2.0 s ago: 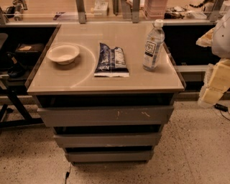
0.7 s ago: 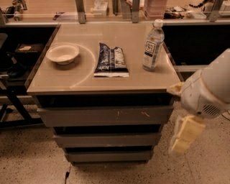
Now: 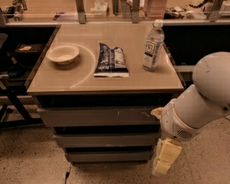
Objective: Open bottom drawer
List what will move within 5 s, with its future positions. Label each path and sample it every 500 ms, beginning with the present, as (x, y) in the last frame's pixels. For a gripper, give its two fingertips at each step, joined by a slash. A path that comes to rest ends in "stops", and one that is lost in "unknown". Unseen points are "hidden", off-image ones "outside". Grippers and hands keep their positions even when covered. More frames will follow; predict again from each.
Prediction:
robot gripper with yellow fingers: (151, 112)/(157, 174) (141, 128)/(143, 182) (132, 138)/(132, 183) (131, 139)/(130, 183) (128, 145)/(126, 183) (127, 146)/(122, 183) (127, 147)/(120, 183) (126, 150)/(118, 183) (125, 154)/(117, 183) (124, 156)/(115, 183) (125, 155)/(114, 183)

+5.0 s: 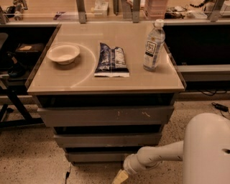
gray drawer: (109, 153) (109, 153) (109, 153) (109, 153) (109, 153) (109, 153) (109, 154) (109, 157) (109, 158) stops
robot gripper with yellow fingers: (125, 155)/(114, 183) (128, 152)/(116, 180) (131, 149)/(118, 175) (131, 149)/(118, 173) (132, 148)/(119, 171) (132, 149)/(120, 172) (133, 150)/(120, 174) (134, 153)/(121, 177) (136, 158)/(125, 181) (137, 162)/(127, 183) (135, 162)/(126, 183)

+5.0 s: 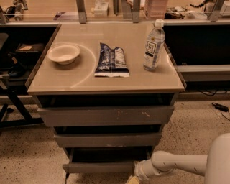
gray drawer: (109, 159) (109, 159) (109, 159) (109, 159) (109, 160) (109, 161) (109, 161) (109, 167) (109, 168) (109, 169) (109, 170)
robot gripper with yellow fingers: (135, 162)/(126, 183) (133, 160)/(124, 183) (131, 159)/(121, 183) (131, 157)/(121, 183) (132, 159)/(123, 183) (133, 161)/(124, 183) (133, 161)/(125, 183) (138, 169)/(130, 183) (138, 170)/(130, 183) outside outside

